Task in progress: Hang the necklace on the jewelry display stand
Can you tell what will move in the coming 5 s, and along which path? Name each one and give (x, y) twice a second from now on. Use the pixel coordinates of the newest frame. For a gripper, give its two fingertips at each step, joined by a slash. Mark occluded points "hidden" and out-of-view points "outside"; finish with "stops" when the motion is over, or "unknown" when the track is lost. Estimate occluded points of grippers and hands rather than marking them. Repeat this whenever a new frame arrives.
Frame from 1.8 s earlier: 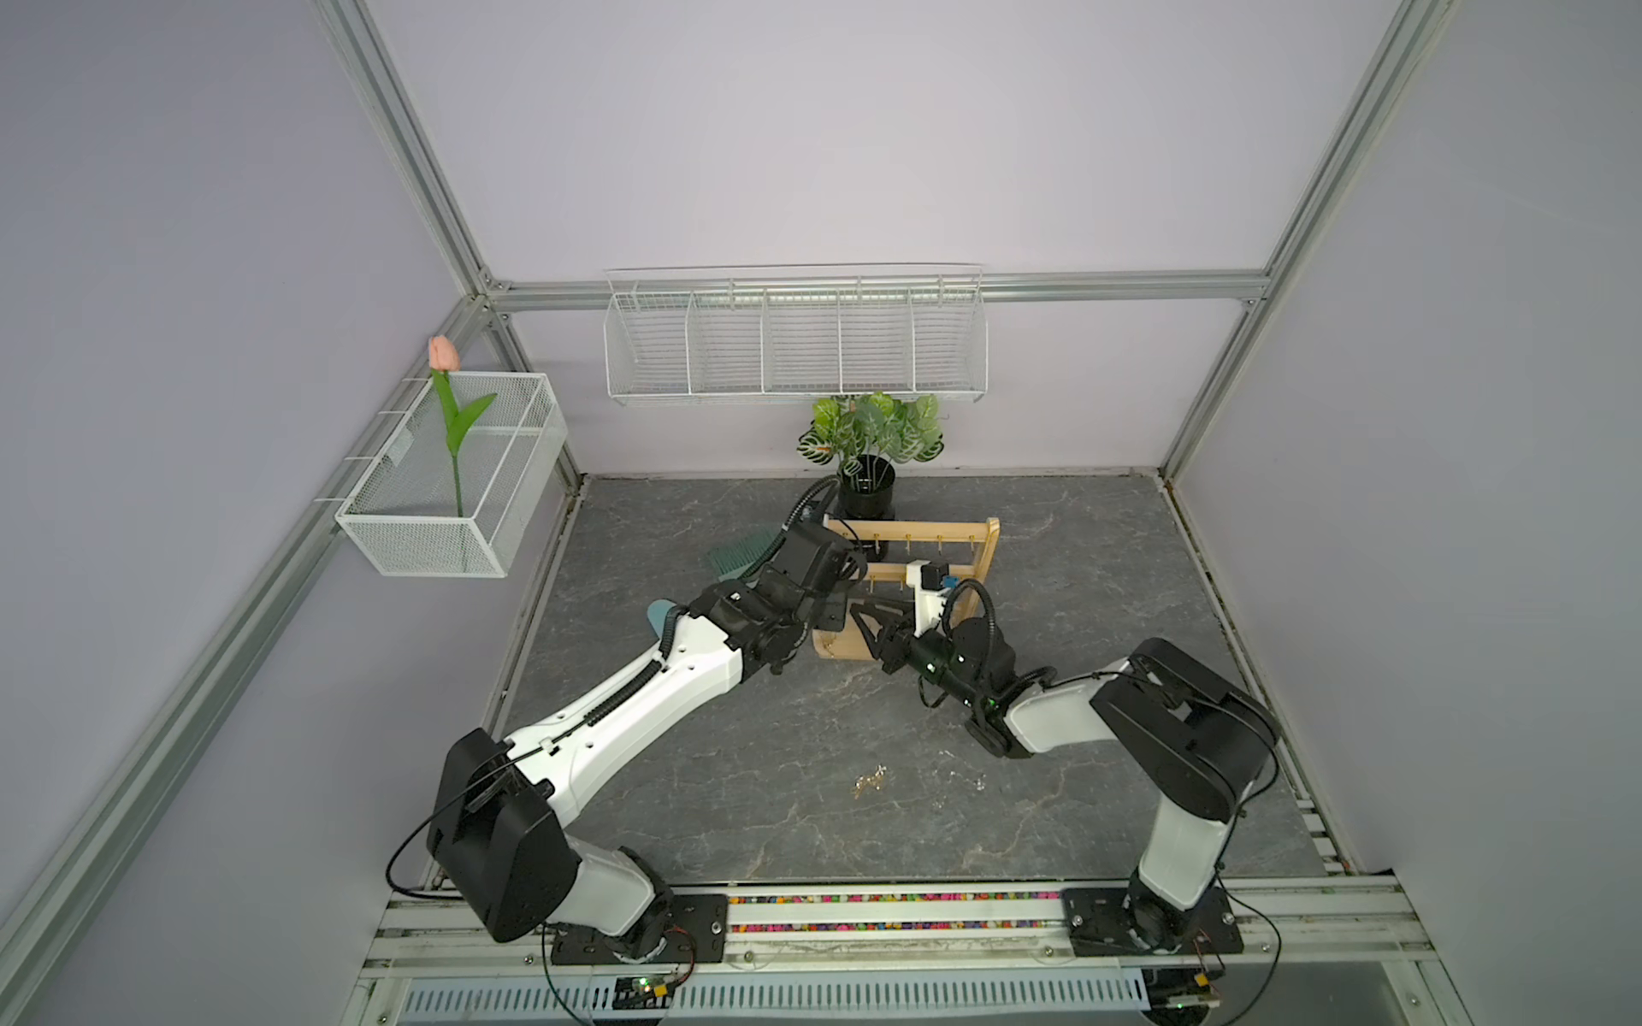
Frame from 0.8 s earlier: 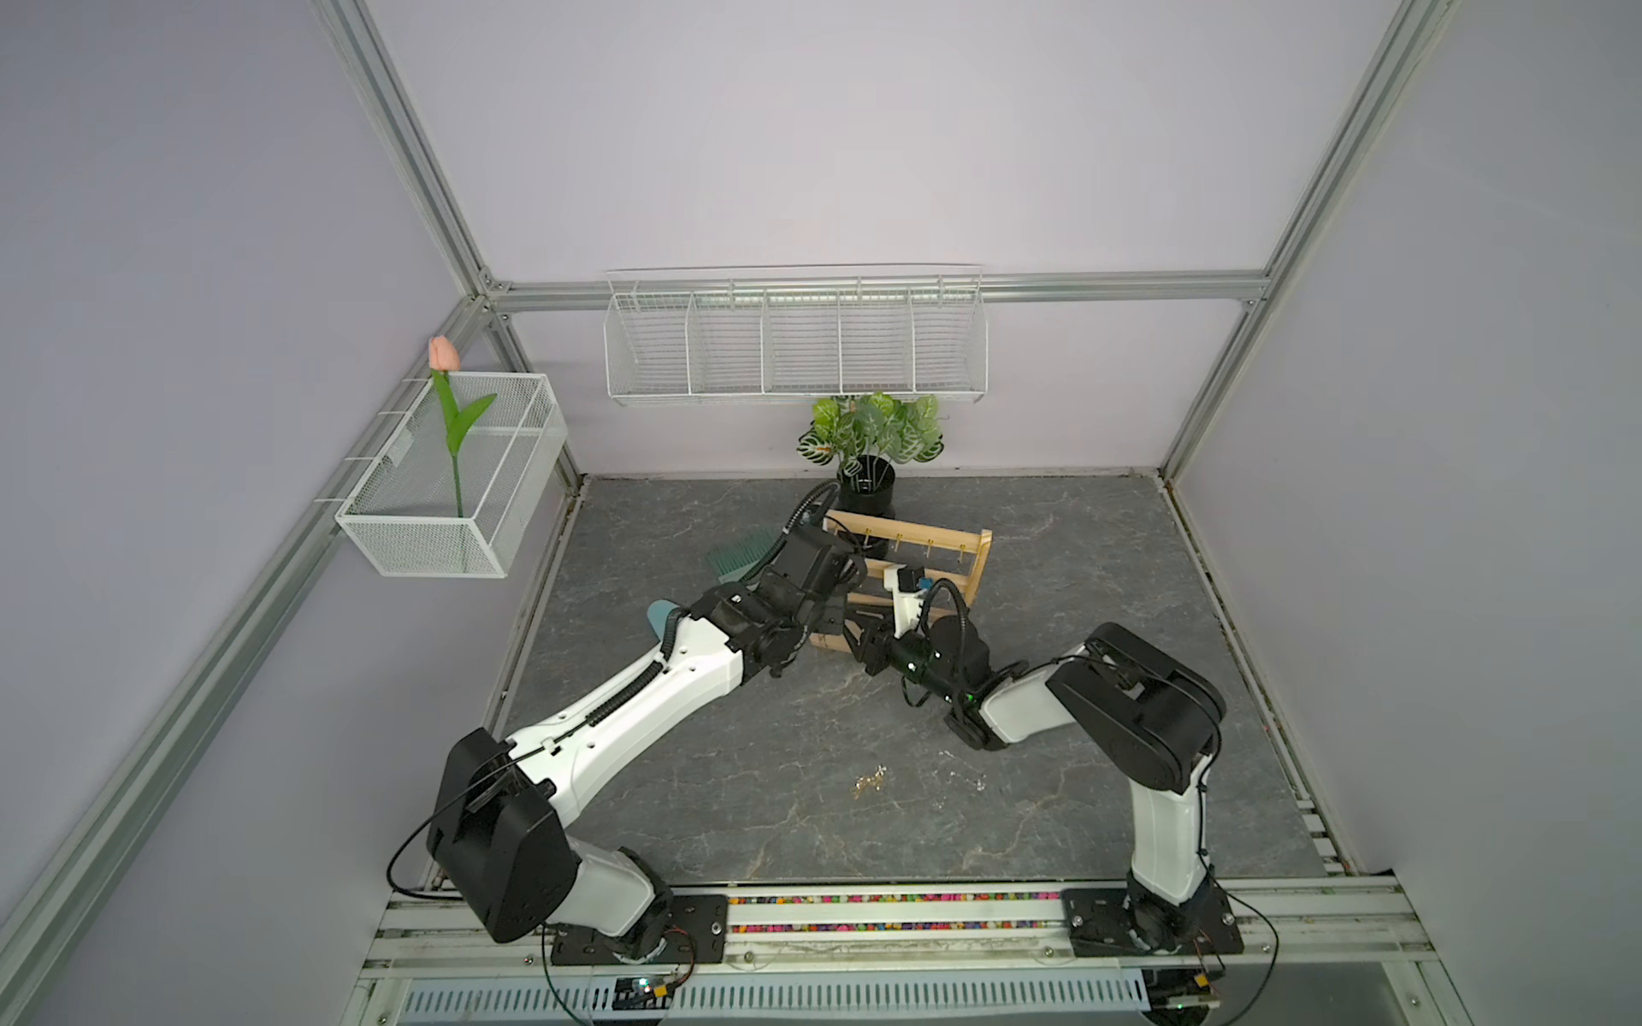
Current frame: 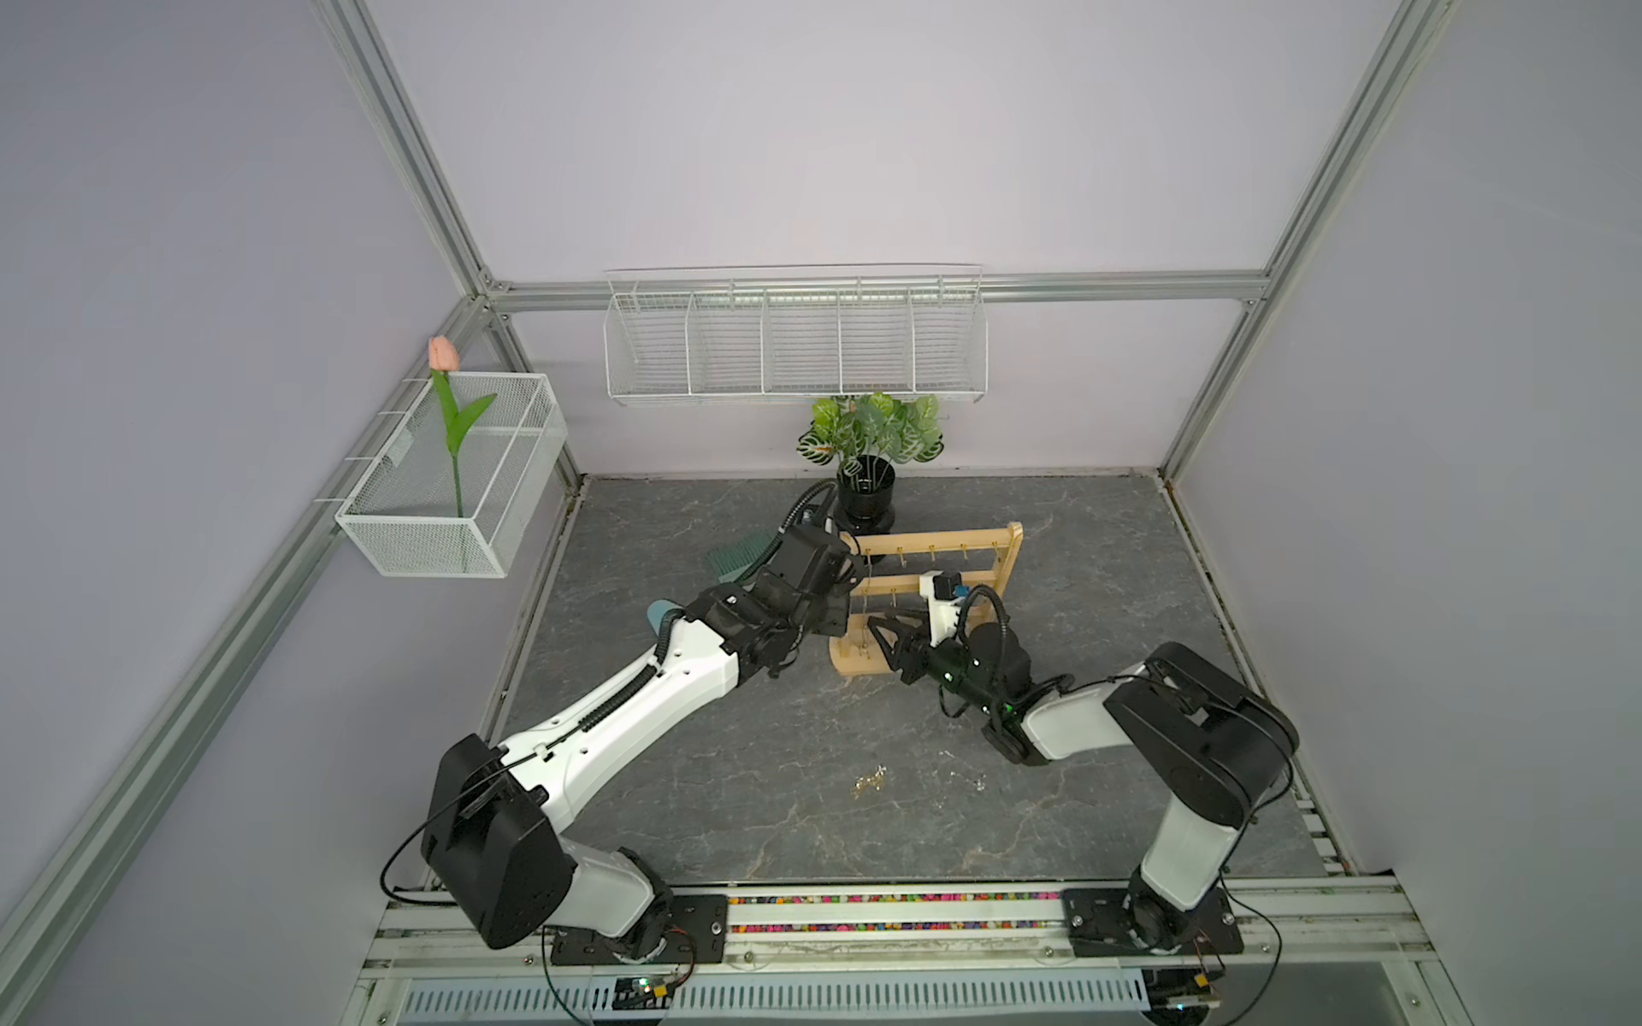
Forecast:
robot's right gripper: (869, 620)/(885, 612) (866, 639)/(884, 627) (864, 652)/(883, 641) (857, 631)/(873, 624) (858, 625)/(861, 624) (851, 627)/(853, 626) (839, 631)/(841, 630) (837, 632)/(839, 631) (858, 639)/(860, 638) (874, 628)/(876, 627) (871, 629)/(874, 627)

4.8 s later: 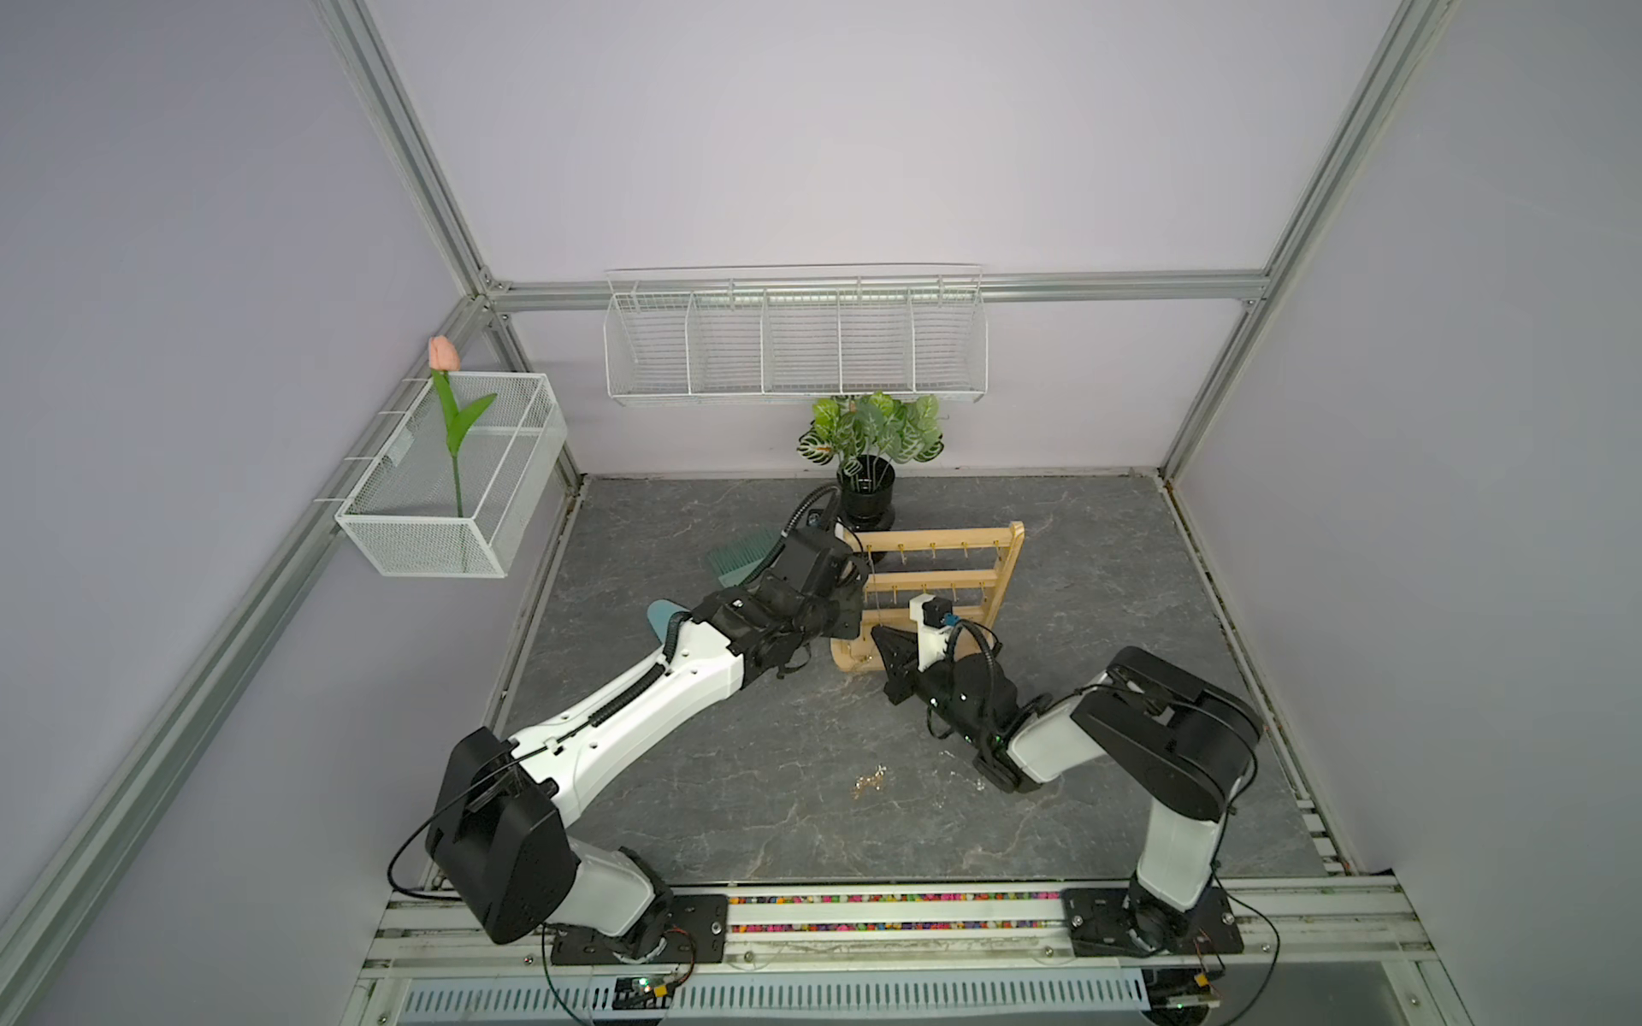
robot's left gripper: (844, 596)/(844, 596) (843, 593)/(844, 593) (843, 594)/(844, 594) (837, 594)/(848, 595) (826, 596)/(842, 597) (817, 601)/(833, 601) (832, 707)/(848, 709) (868, 768)/(883, 772) (871, 774)/(883, 778) (874, 778)/(883, 783) (870, 761)/(884, 766)
robot's right gripper: (873, 630)/(876, 628) (868, 629)/(872, 627) (866, 627)/(876, 622) (865, 628)/(879, 621) (869, 634)/(889, 625) (885, 628)/(909, 616) (941, 653)/(971, 643) (960, 698)/(988, 694) stops

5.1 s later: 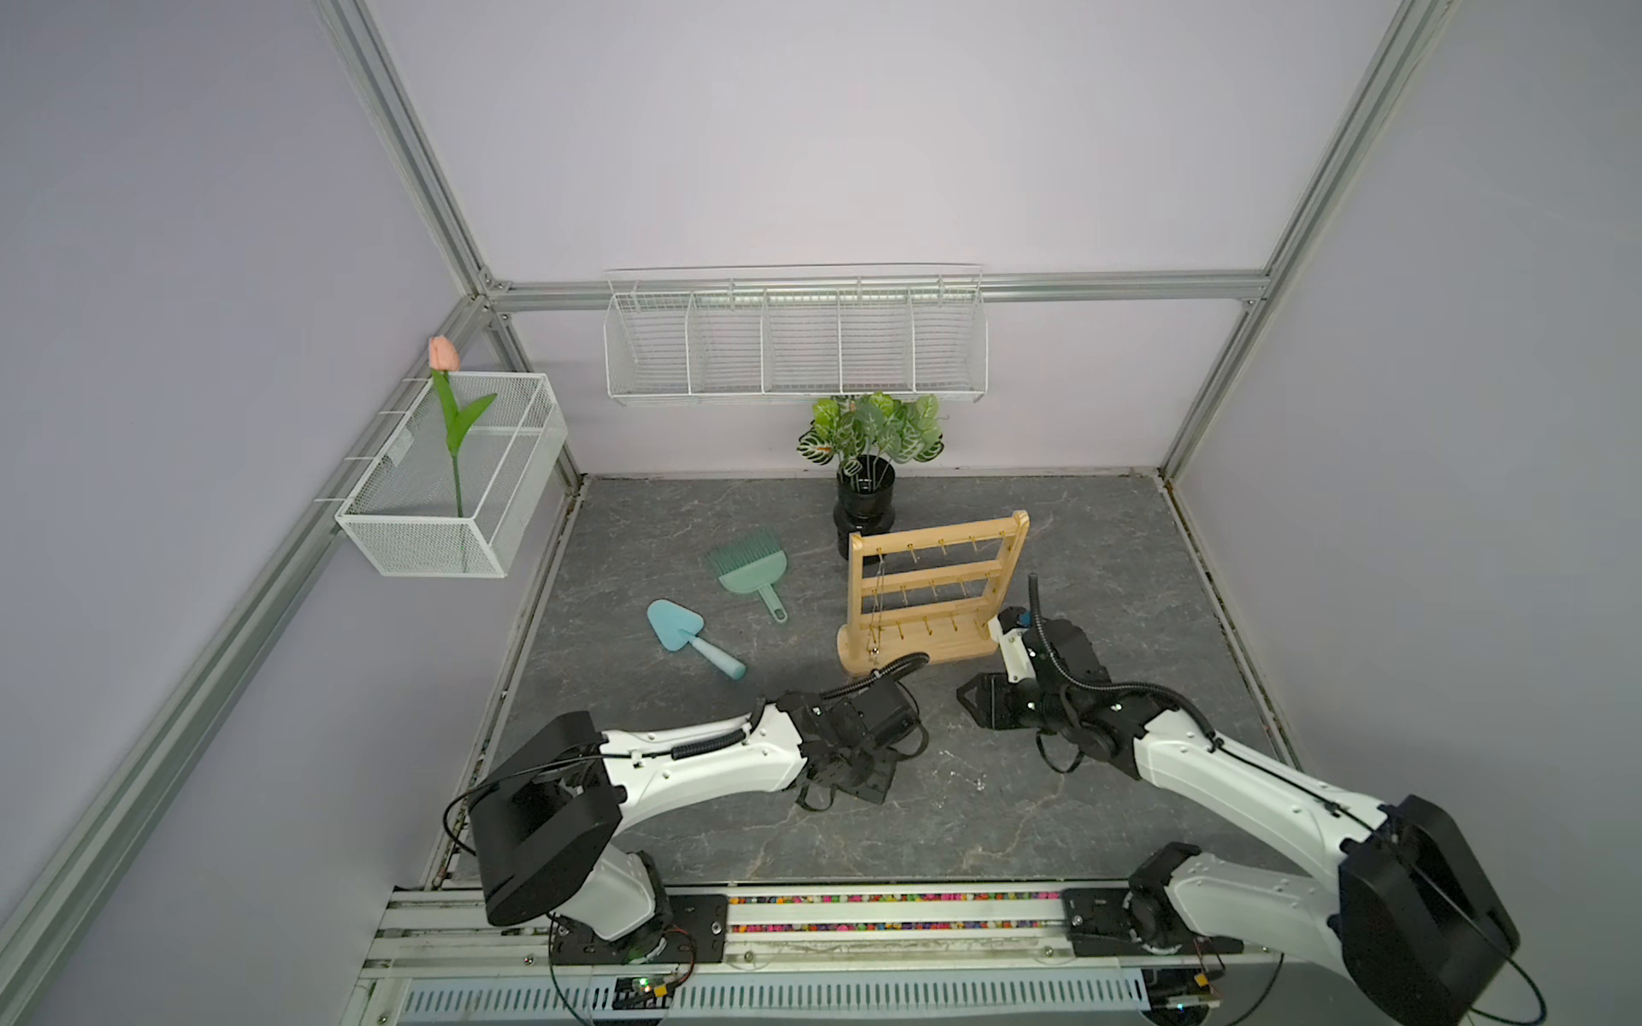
thin gold necklace: hidden hidden hidden hidden (875, 777) (875, 764) (880, 736) hidden hidden hidden hidden
robot's left gripper: (862, 769)/(876, 774) (848, 787)/(864, 794) (848, 795)/(852, 796) (848, 794)/(848, 794) (853, 746)/(854, 746) (860, 689)/(861, 690) (880, 635)/(880, 636) (899, 622)/(900, 622) stops
robot's right gripper: (958, 694)/(983, 693) (955, 687)/(979, 685) (952, 679)/(977, 678) (953, 682)/(977, 680) (931, 692)/(953, 686) (895, 716)/(909, 696) (888, 712)/(897, 679) (875, 693)/(882, 660) (878, 677)/(883, 657) stops

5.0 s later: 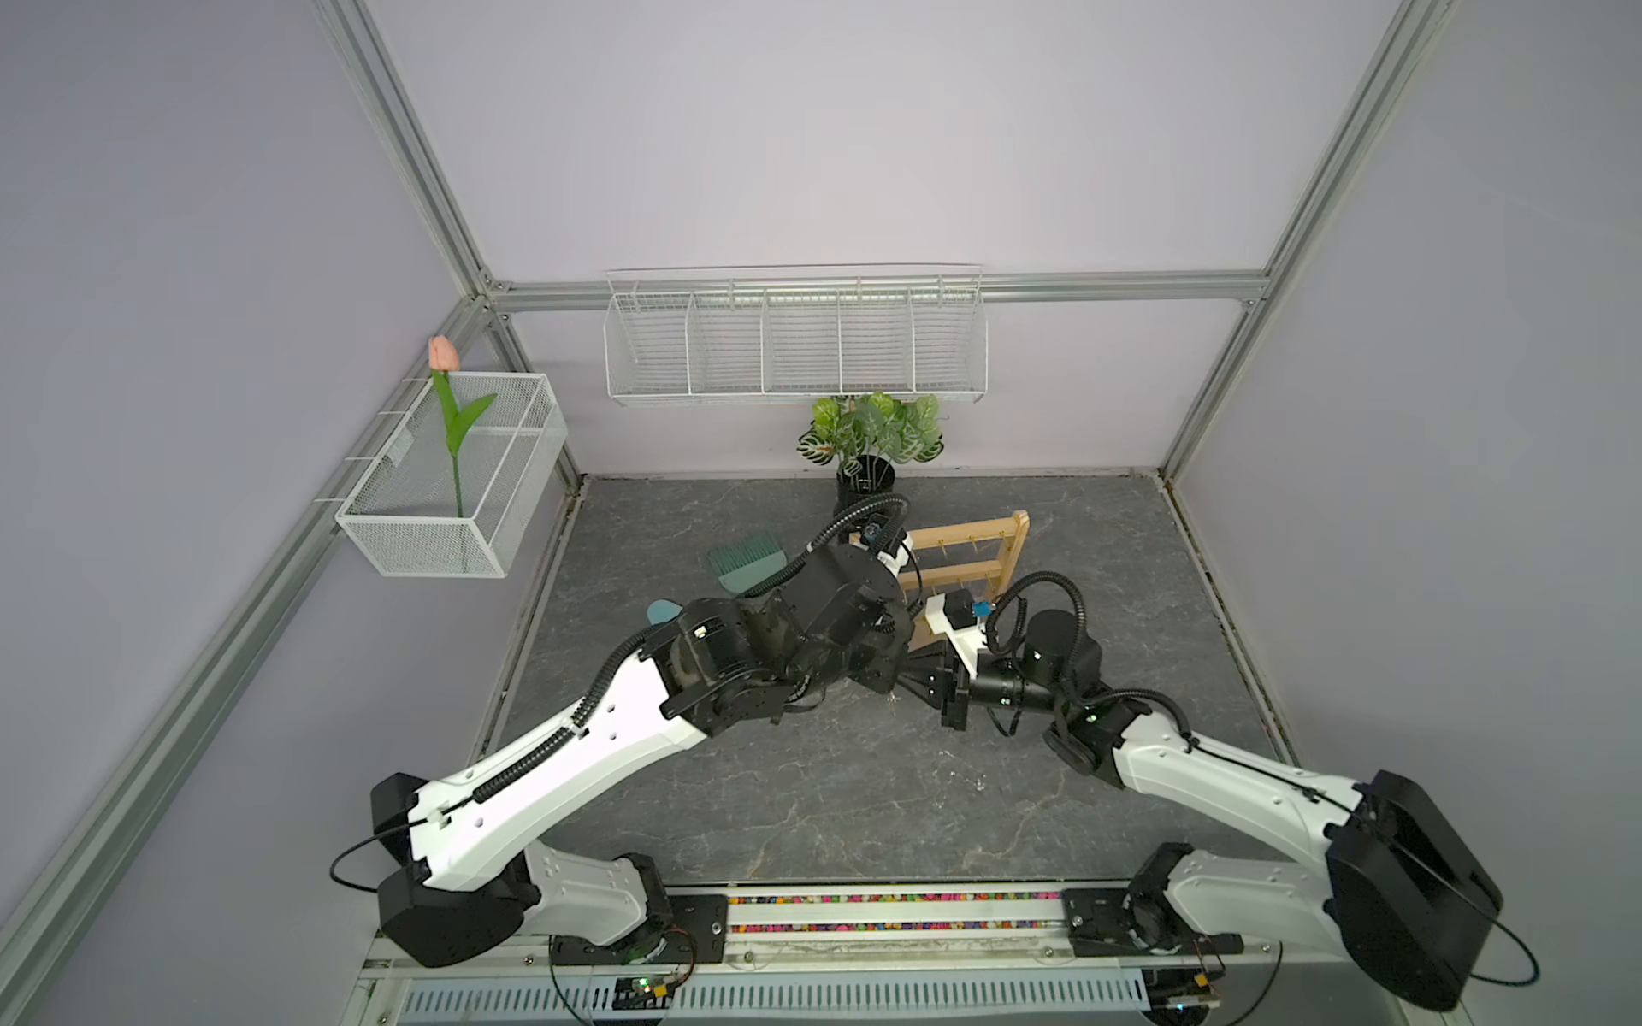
thin gold necklace: hidden (895, 721) (898, 726) (907, 715) (914, 701) (915, 687) stops
robot's left gripper: (895, 623)/(896, 623) (876, 637)/(878, 638) (866, 667)/(883, 674) (883, 657)/(904, 665) (888, 647)/(908, 655) (888, 655)/(908, 663) (892, 635)/(910, 643) stops
robot's right gripper: (880, 669)/(880, 667) (883, 682)/(883, 680) (901, 664)/(902, 663) (905, 658)/(905, 658) (908, 647)/(908, 647) (905, 626)/(905, 626) stops

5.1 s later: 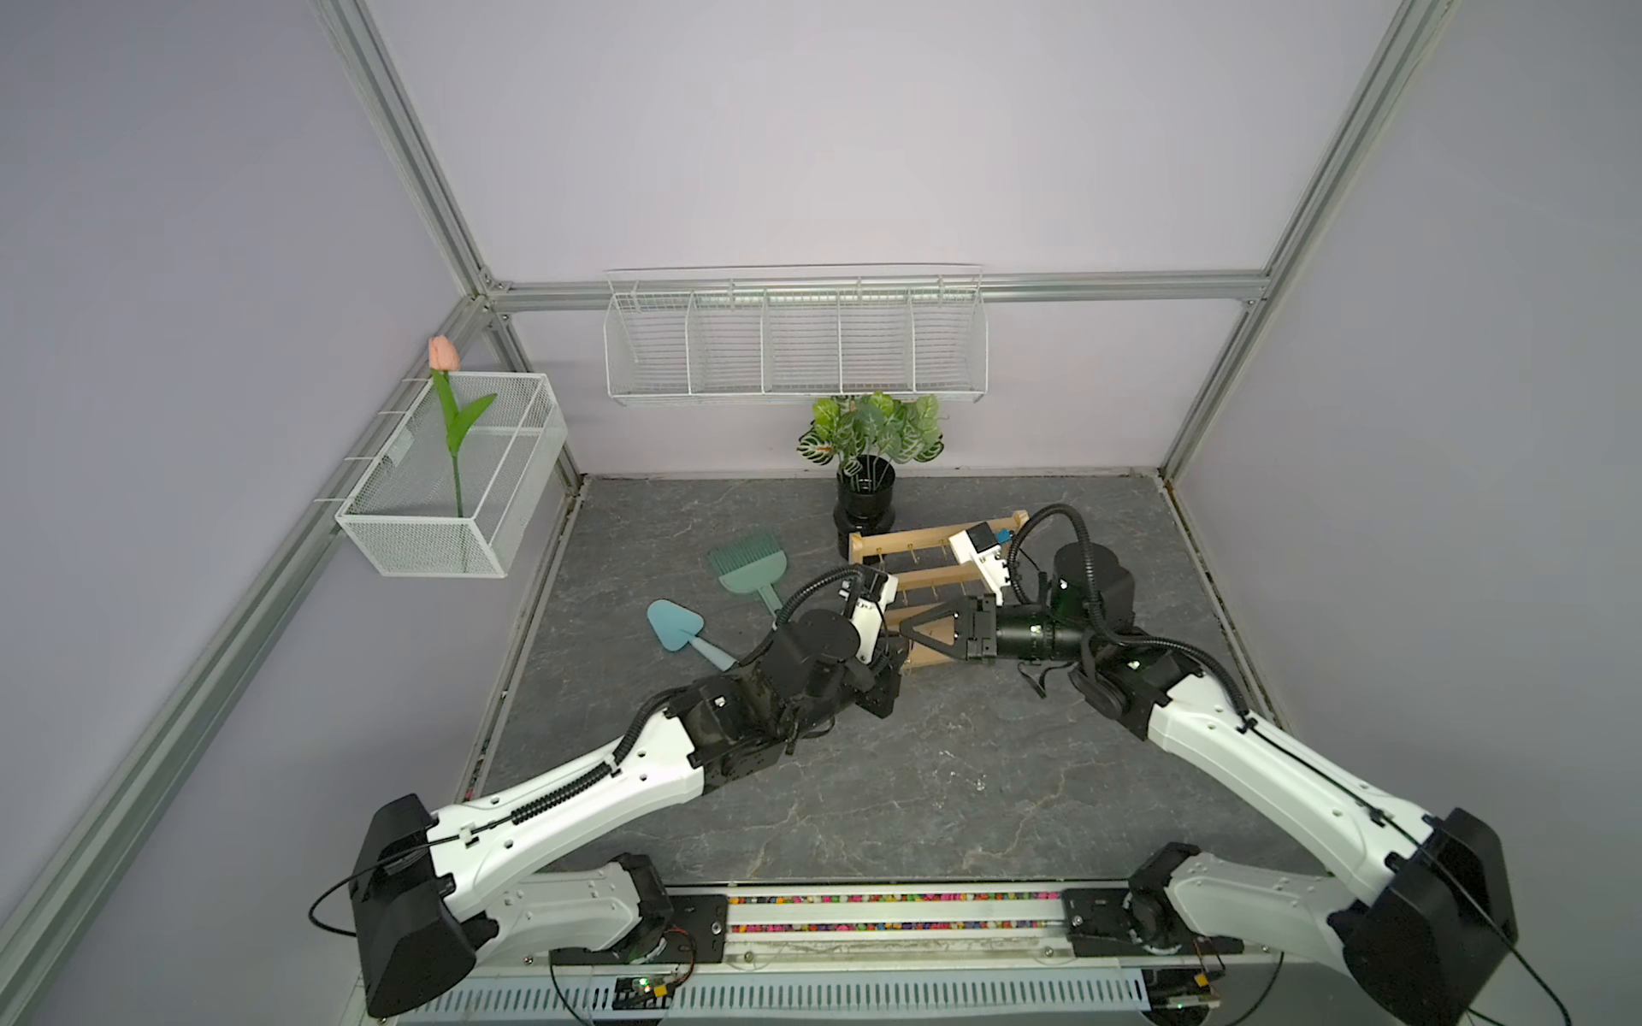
robot's left gripper: (899, 637)/(911, 643) (899, 634)/(907, 638) (899, 631)/(904, 633) (894, 629)/(902, 633) (882, 623)/(895, 628) (877, 616)/(895, 622) (887, 617)/(894, 620) (888, 613)/(889, 613) stops

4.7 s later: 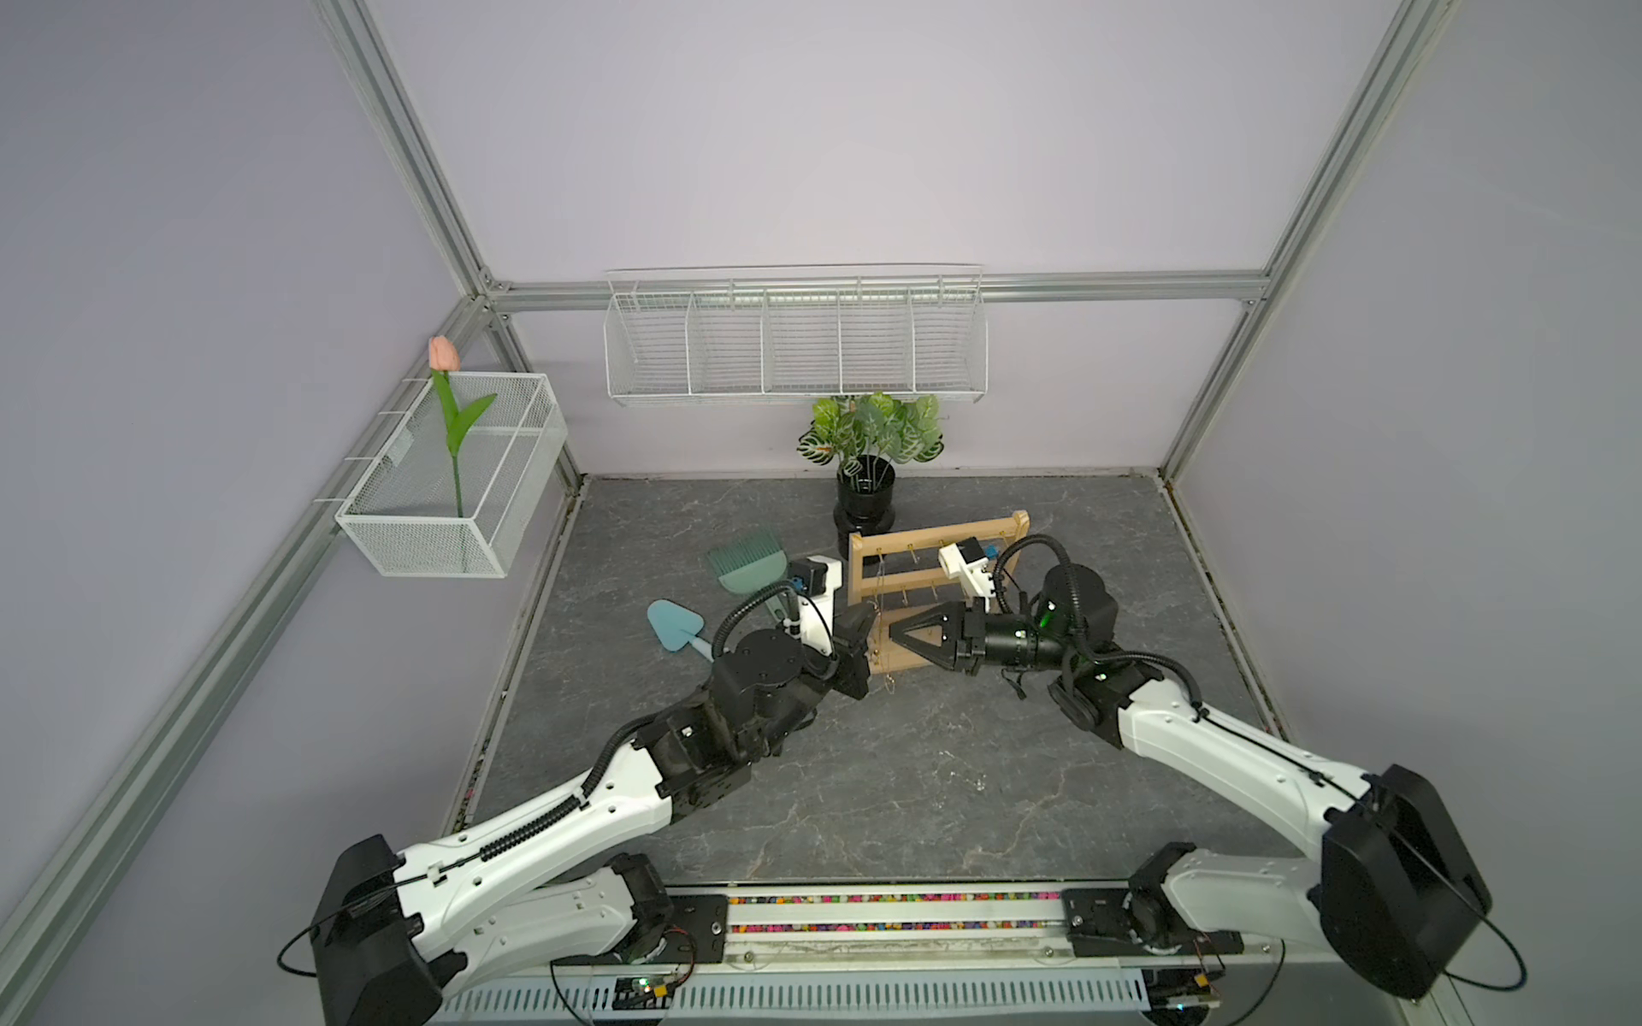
thin gold necklace: (888, 664) (897, 664) (908, 664) (912, 665) (915, 667) (916, 667) (911, 667) (906, 657) (910, 650) (936, 621) (949, 590)
robot's left gripper: (873, 606)/(874, 606) (886, 611)/(887, 611) (901, 611)/(901, 611) (910, 613)/(911, 613) (915, 615)/(915, 615) (913, 612)/(914, 613) (912, 611)/(913, 611) (908, 607)/(909, 607) (906, 602)/(907, 603) (927, 574)/(927, 574) (940, 537)/(940, 538)
robot's right gripper: (889, 630)/(889, 633) (916, 627)/(917, 627) (908, 632)/(910, 632) (904, 632)/(906, 631) (901, 629)/(904, 628) (897, 632)/(900, 631) (885, 639)/(889, 638) (896, 635)/(897, 634) (932, 616)/(933, 616) (964, 584)/(966, 583) (977, 565)/(978, 565)

